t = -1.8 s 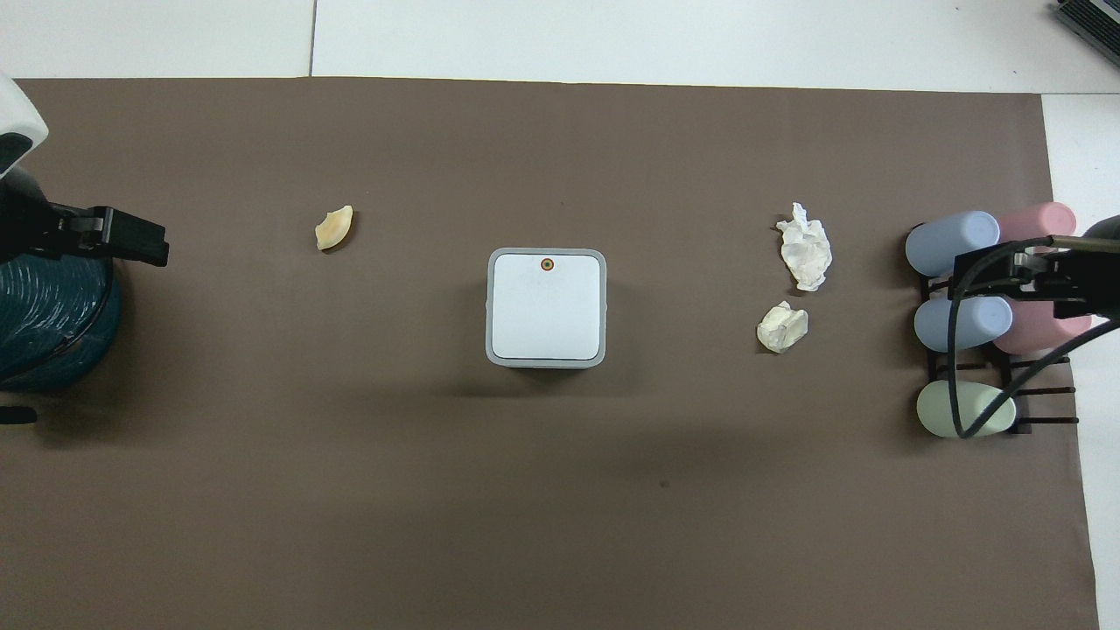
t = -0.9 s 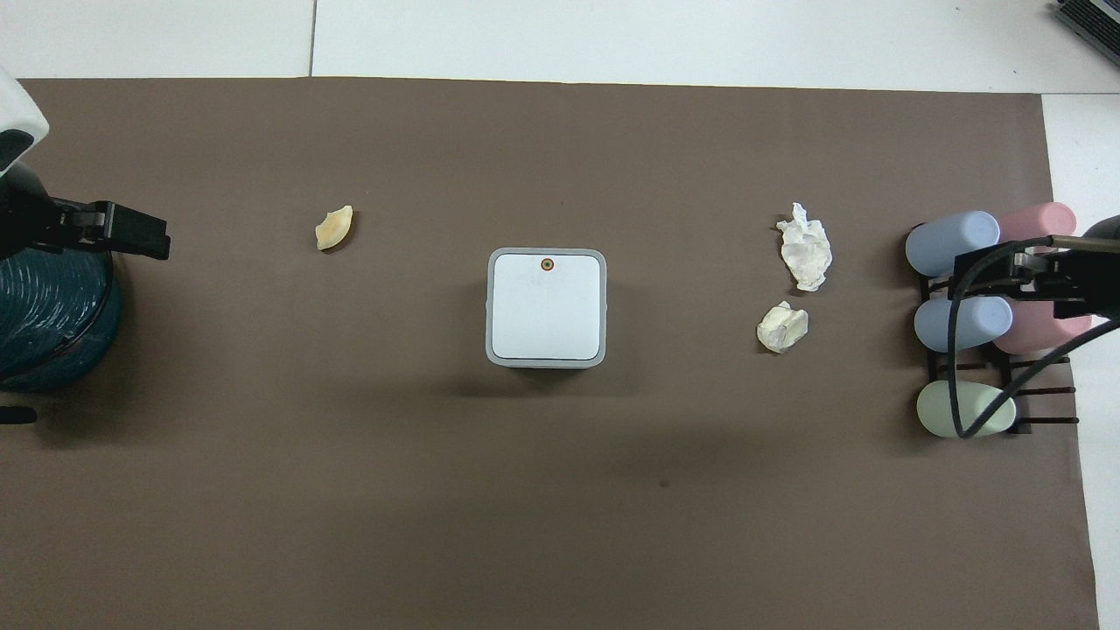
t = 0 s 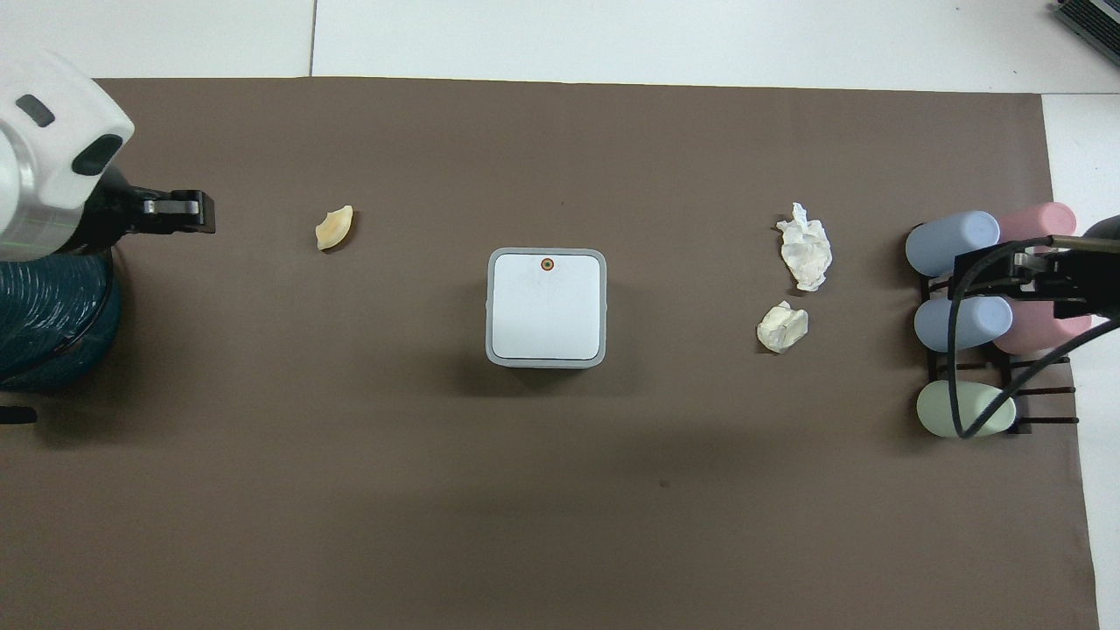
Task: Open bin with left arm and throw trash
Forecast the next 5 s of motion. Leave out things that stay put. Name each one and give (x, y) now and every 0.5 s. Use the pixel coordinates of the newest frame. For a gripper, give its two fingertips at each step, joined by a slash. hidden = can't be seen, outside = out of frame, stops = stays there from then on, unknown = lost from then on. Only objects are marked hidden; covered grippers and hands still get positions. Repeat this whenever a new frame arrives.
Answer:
white bin lid: (546, 308) (546, 308) (546, 308) (546, 308) (546, 308) (546, 308) (546, 308) (546, 328) (546, 338) stops
small crumpled paper ball: (782, 327) (782, 327) (782, 327) (782, 327) (782, 327) (782, 327) (782, 327) (782, 327) (773, 316) (747, 296) (666, 267)
robot's left gripper: (206, 219)/(157, 220) (338, 208)/(321, 213) (460, 217)/(449, 223) (499, 222)/(488, 228) (520, 243)/(510, 248) (552, 265)/(542, 270) (560, 263)/(544, 270) (514, 213)/(493, 225) (402, 161)/(382, 174) (305, 149)/(252, 163) (300, 172)/(233, 171)
robot's right gripper: (1056, 305)/(957, 289) (1056, 305)/(957, 289) (1056, 305)/(957, 289) (1057, 303)/(957, 286) (1045, 273)/(949, 257) (943, 296)/(866, 283) (857, 319)/(793, 311) (824, 316)/(764, 309) (780, 325)/(761, 323) (759, 292)/(757, 292) (666, 261)/(664, 260)

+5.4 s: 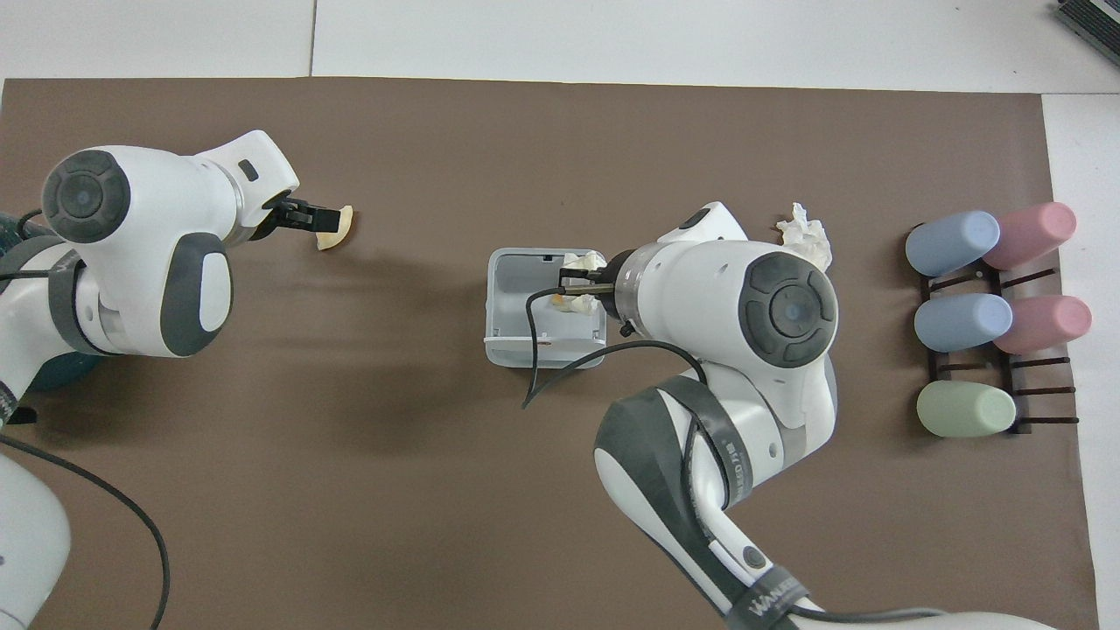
yellow fruit peel: (334, 227) (334, 227) (334, 227) (337, 227) (339, 223) (336, 207) (360, 188) (454, 214) (513, 238) hidden (537, 324)
small crumpled paper ball: (579, 282) (563, 308) (562, 327) stops
large crumpled white tissue: (805, 248) (805, 248) hidden (805, 248) (805, 248) (805, 248) (806, 247) (806, 238) (809, 217) (820, 201) (769, 214)
robot's left gripper: (327, 211)/(263, 198) (360, 243)/(302, 226) (367, 256)/(311, 237) (359, 255)/(325, 243) (337, 246)/(335, 245) (323, 229)/(322, 229) (347, 212)/(345, 211) (456, 242)/(454, 242) (532, 285)/(530, 284) (561, 294)/(507, 285) (495, 267)/(437, 263)
robot's right gripper: (593, 279)/(591, 278) (596, 291)/(554, 289) (719, 224)/(648, 215) (841, 201)/(767, 199) (859, 213)/(793, 217) (858, 227)/(798, 233) (842, 244)/(787, 251) (811, 242)/(797, 244) (813, 218)/(810, 218) (842, 200)/(838, 200) (787, 217)/(783, 217)

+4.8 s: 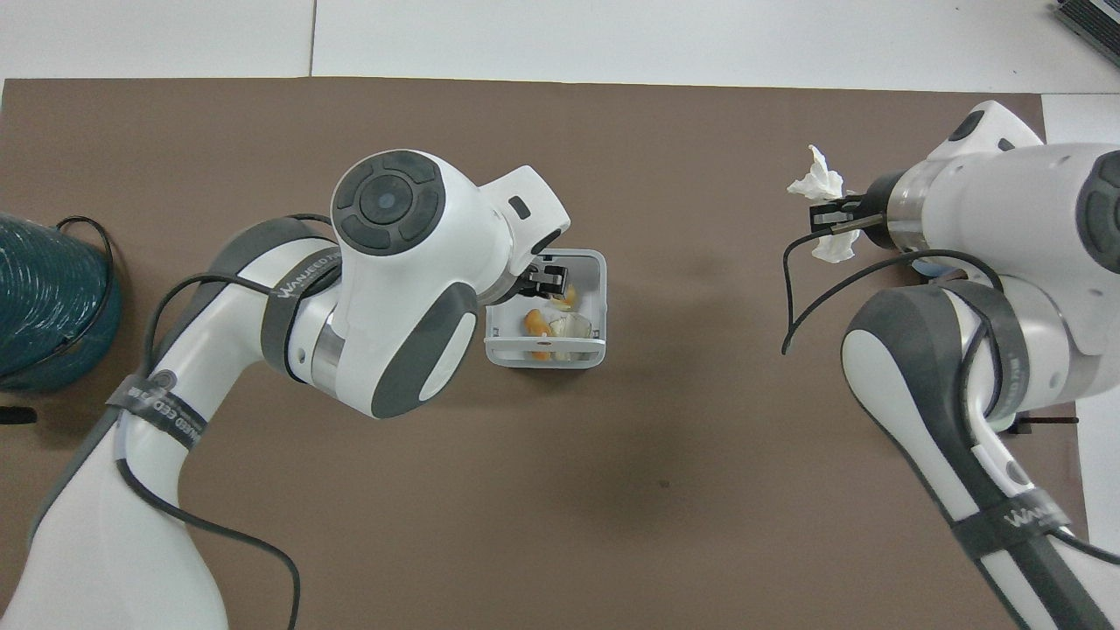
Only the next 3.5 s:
large crumpled white tissue: (826, 207) (681, 227) (573, 272) (556, 302) (540, 319) stops
robot's left gripper: (546, 286)/(491, 278) (376, 220)/(310, 228) (178, 236)/(103, 247) (105, 289)/(12, 293) (117, 280)/(13, 284) stops
robot's right gripper: (831, 208)/(827, 208) (687, 230)/(684, 231) (580, 275)/(572, 276) (605, 270)/(546, 276) (683, 244)/(609, 244) (794, 244)/(709, 235) (901, 243)/(810, 235) (1006, 265)/(908, 256)

